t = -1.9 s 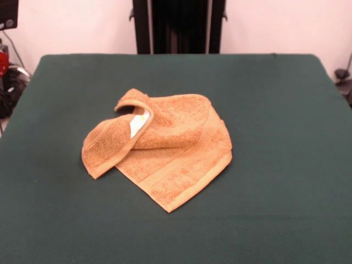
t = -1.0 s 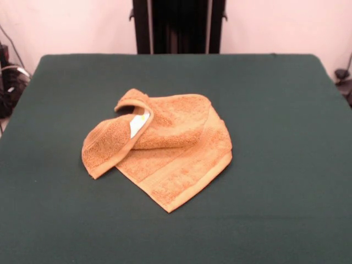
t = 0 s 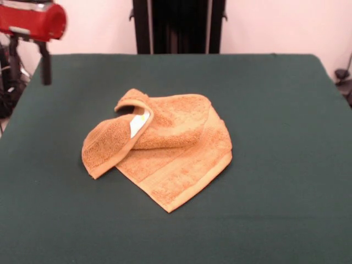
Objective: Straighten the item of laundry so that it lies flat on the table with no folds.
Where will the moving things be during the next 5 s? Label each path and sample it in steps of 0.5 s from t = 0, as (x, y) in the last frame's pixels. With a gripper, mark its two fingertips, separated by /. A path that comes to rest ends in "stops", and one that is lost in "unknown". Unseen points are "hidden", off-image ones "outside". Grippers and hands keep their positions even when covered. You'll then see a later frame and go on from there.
orange towel: (163, 144) (163, 144) (163, 144) (163, 144) (163, 144) (163, 144) (163, 144) (163, 145) (163, 144) (161, 131) (177, 99)
gripper: (46, 82)/(24, 77) (109, 85)/(83, 81) (161, 79)/(133, 76) (181, 87)/(156, 84) (156, 102)/(134, 98) (147, 110)/(128, 107) (150, 115)/(132, 111) (143, 116)/(142, 116) (142, 113)/(141, 113) (148, 64)/(148, 64) (167, 1)/(166, 1)

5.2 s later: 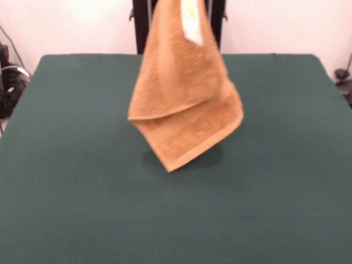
orange towel: (183, 86) (247, 77) (300, 85) (333, 105) (324, 129) (274, 163) (234, 170) (206, 169) (202, 168) stops
gripper: outside outside outside outside (301, 95)/(300, 95) (210, 132)/(209, 131) (156, 136)/(155, 136) (140, 137)/(139, 137) (146, 139)/(129, 132) (144, 133)/(127, 126) (125, 105)/(108, 97)

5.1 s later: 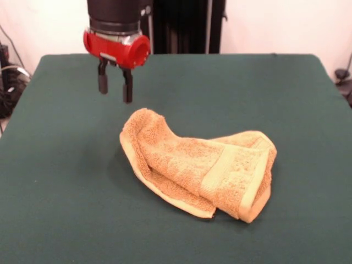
gripper: (124, 97)/(107, 90) (142, 90)/(123, 83) (166, 90)/(146, 83) (195, 89)/(174, 83) (224, 89)/(201, 84) (246, 98)/(222, 94) (250, 125)/(225, 121) (242, 147)/(220, 142) (240, 161)/(219, 156) (231, 160)/(221, 158) (226, 160)/(226, 160)

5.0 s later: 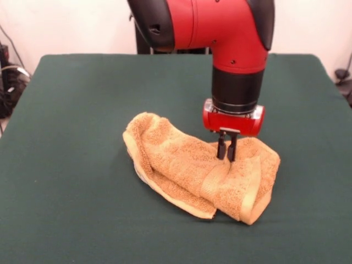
orange towel: (203, 170) (204, 163) (205, 154) (199, 129) (203, 106) (198, 83) (198, 84) (200, 91) stops
gripper: (226, 160)/(226, 160) (227, 151)/(227, 151) (230, 106)/(230, 106) (220, 61)/(220, 61) (216, 15)/(216, 15) outside outside outside (252, 2)/outside (243, 51)/(224, 47) (226, 81)/(209, 76)

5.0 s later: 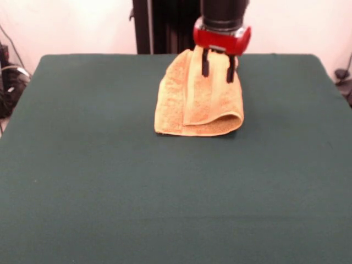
orange towel: (200, 91) (200, 91) (200, 91) (199, 92) (198, 92) (201, 93) (210, 93) (219, 94) (227, 97) (235, 100) (235, 100)
gripper: (227, 80)/(209, 75) (218, 97)/(201, 92) (204, 112)/(188, 107) (202, 113)/(187, 109) (194, 112)/(194, 112) (198, 109)/(198, 109) (245, 91)/(245, 91) (282, 85)/(282, 85) (301, 91)/(280, 88) (306, 98)/(285, 94) (303, 93)/(281, 89)

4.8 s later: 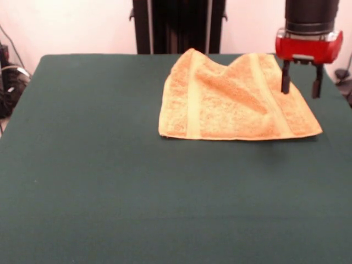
orange towel: (235, 100) (235, 100) (235, 100) (235, 100) (235, 100) (235, 100) (235, 100) (234, 101) (234, 101) (233, 102) (227, 111)
gripper: (312, 97)/(289, 93) (252, 85)/(232, 80) (177, 87)/(161, 80) (177, 103)/(161, 96) (183, 118)/(166, 111) (184, 126)/(168, 120) (183, 128)/(167, 122) (182, 130)/(165, 124) (182, 131)/(165, 125) (183, 131)/(165, 126) (176, 143)/(158, 138)

